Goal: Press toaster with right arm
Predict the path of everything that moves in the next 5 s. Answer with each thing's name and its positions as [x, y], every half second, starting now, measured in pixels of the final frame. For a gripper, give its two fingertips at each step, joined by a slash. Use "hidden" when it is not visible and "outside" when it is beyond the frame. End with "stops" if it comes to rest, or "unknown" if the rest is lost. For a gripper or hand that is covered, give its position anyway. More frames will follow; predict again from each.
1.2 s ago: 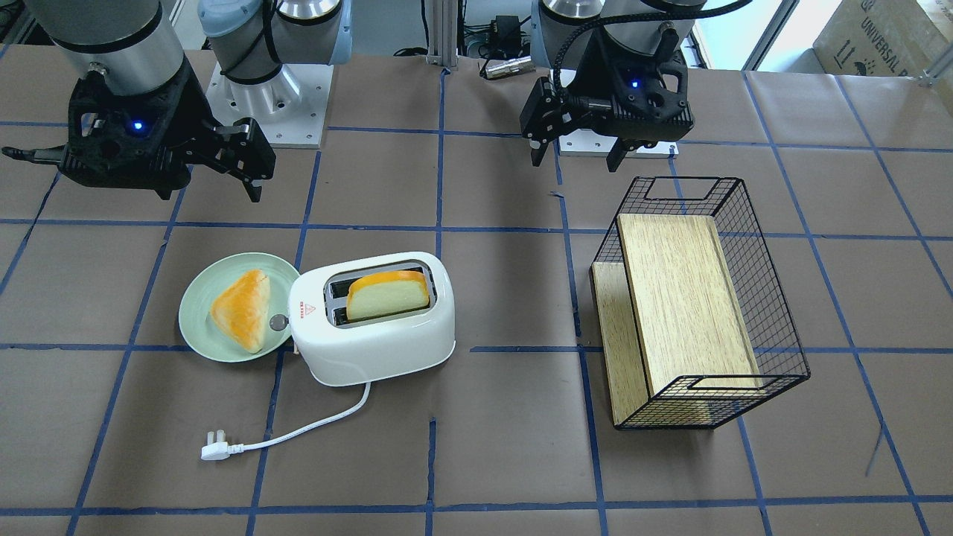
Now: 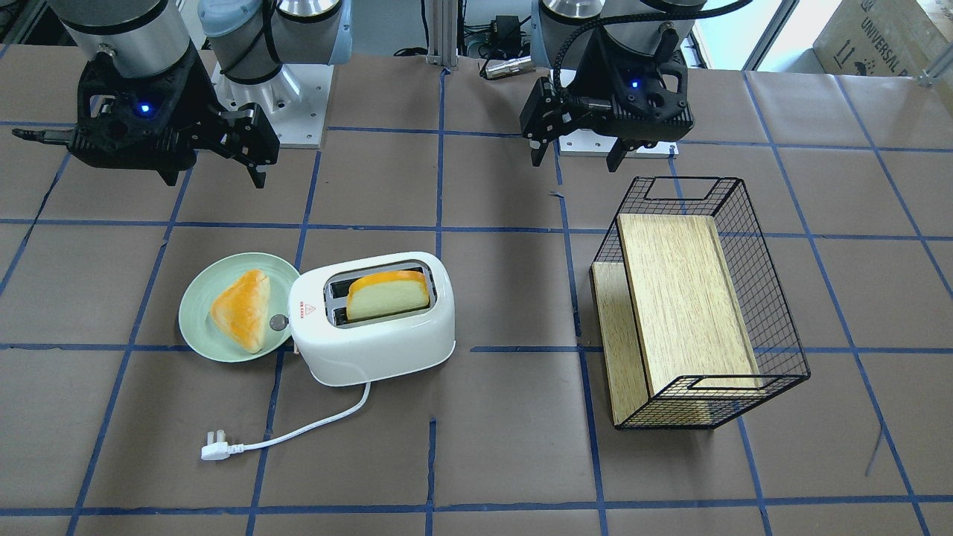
left gripper: [261, 188]/[170, 185] [251, 196]/[186, 195] [241, 204]/[203, 205] [237, 212]/[217, 213] [237, 226]/[232, 226] [254, 263]/[249, 263] [258, 286]/[253, 286] [262, 308]/[257, 310] [270, 318]/[266, 319] [274, 325]/[270, 326] [277, 335]/[272, 336]

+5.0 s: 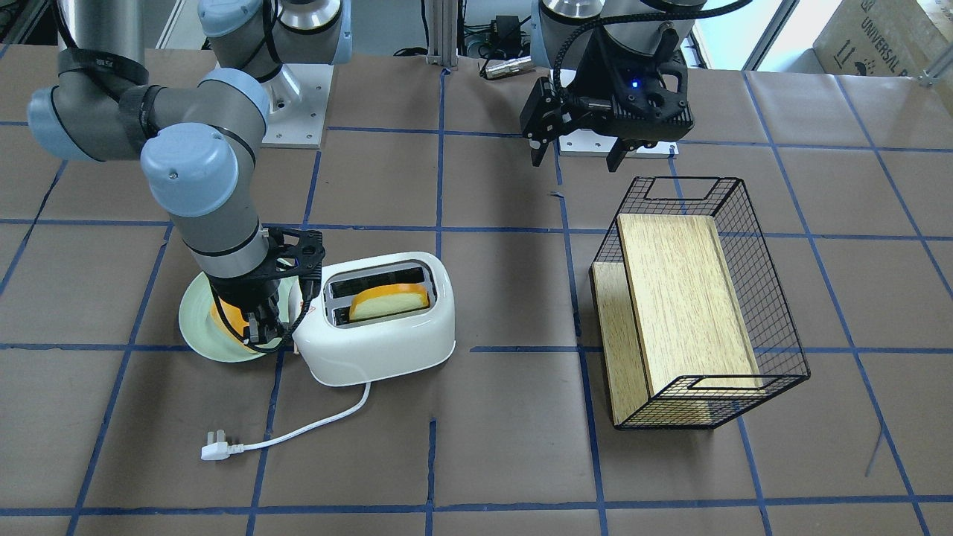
left gripper: [277, 335]/[272, 337] [280, 340]/[276, 342] [282, 343]/[277, 345] [283, 345]/[278, 346] [278, 341]/[274, 342] [272, 335]/[268, 336] [262, 321]/[257, 322] [246, 287]/[238, 287] [238, 250]/[221, 252] [231, 214]/[205, 217] [241, 213]/[183, 216]

